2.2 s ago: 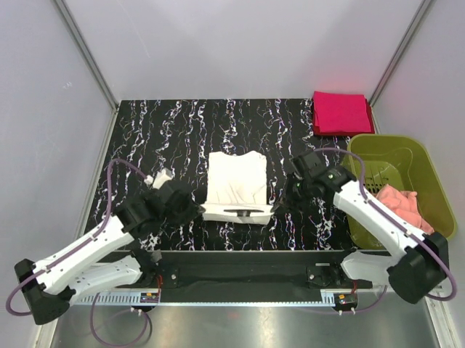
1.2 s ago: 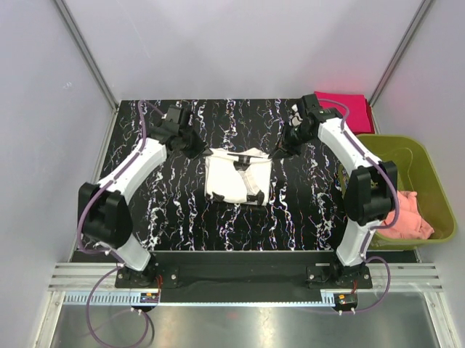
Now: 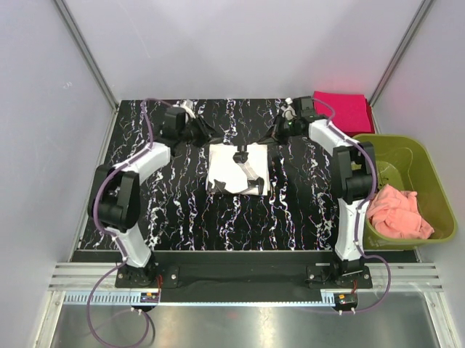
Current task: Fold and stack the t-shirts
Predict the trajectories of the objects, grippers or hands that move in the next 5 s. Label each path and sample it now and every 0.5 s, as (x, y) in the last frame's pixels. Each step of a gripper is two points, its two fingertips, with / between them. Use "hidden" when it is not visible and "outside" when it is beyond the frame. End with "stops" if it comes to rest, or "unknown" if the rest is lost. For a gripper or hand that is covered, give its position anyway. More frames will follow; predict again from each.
robot's left gripper: (220, 137)/(222, 136) (227, 151)/(228, 150) (216, 144)/(222, 139) (225, 169)/(226, 168) (221, 169)/(224, 167) (216, 183)/(219, 181) (215, 177)/(221, 174) (214, 173)/(218, 169) (226, 174)/(241, 173) (219, 181)/(234, 182) (245, 191)/(255, 204)
robot's right gripper: (259, 143)/(259, 143) (251, 150)/(251, 150) (262, 141)/(262, 141) (240, 170)/(240, 170) (250, 176)/(250, 176) (250, 192)/(250, 192) (253, 179)/(253, 179) (252, 187)/(252, 187) (270, 153)/(284, 163) (266, 147)/(278, 154) (285, 149)/(299, 160)

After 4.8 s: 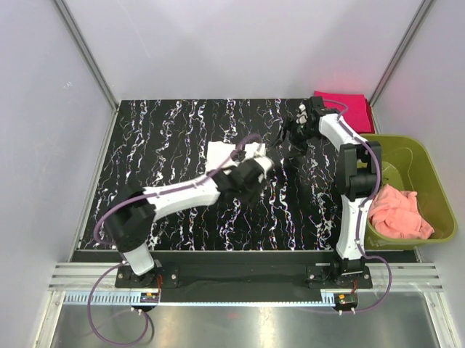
white t-shirt with black print: (235, 167) (234, 166) (233, 165) (232, 163) (231, 162) (232, 163) (233, 164) (231, 166) (231, 167) (236, 167) (263, 155)
robot's left gripper: (240, 188)/(253, 197) (249, 189)/(256, 203) (254, 188)/(256, 192) (249, 185)/(249, 185) (244, 172)/(244, 172) (244, 167)/(244, 167) (245, 164)/(245, 164) (244, 164)/(244, 164) (242, 168)/(242, 168) (245, 171)/(250, 175) (204, 163)/(220, 167)
robot's right gripper: (272, 148)/(286, 156) (289, 154)/(302, 165) (287, 153)/(299, 165) (286, 150)/(299, 164) (262, 145)/(273, 159) (256, 153)/(264, 164) (253, 150)/(259, 158) (247, 148)/(255, 158) (248, 149)/(255, 160) (249, 158)/(249, 158) (273, 138)/(273, 138)

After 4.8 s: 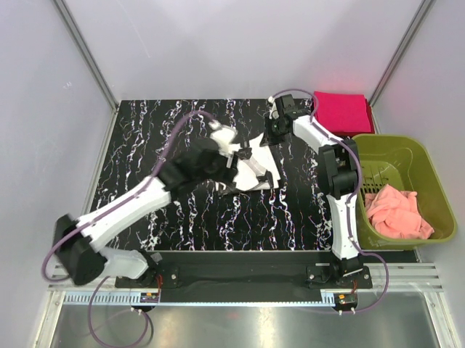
white t-shirt with black print: (248, 165) (295, 135) (329, 120) (333, 113) (336, 111) (338, 109) (340, 110) (343, 112) (345, 112) stops
robot's left gripper: (223, 165)/(238, 172) (202, 176)/(217, 181) (206, 185)/(221, 192) (205, 191)/(220, 198) (206, 191)/(220, 198) (207, 192)/(221, 199) (207, 193)/(220, 200) (206, 195)/(220, 202) (206, 197)/(220, 204) (204, 199)/(217, 205) (203, 192)/(220, 195)
robot's right gripper: (263, 146)/(263, 146) (302, 108)/(302, 108) (335, 92)/(335, 92) (340, 84)/(340, 84) (342, 83)/(342, 83) (348, 78)/(348, 78) (350, 82)/(350, 82) (355, 82)/(355, 82) (360, 88)/(360, 88) (359, 74)/(381, 65) (275, 76)/(300, 72)

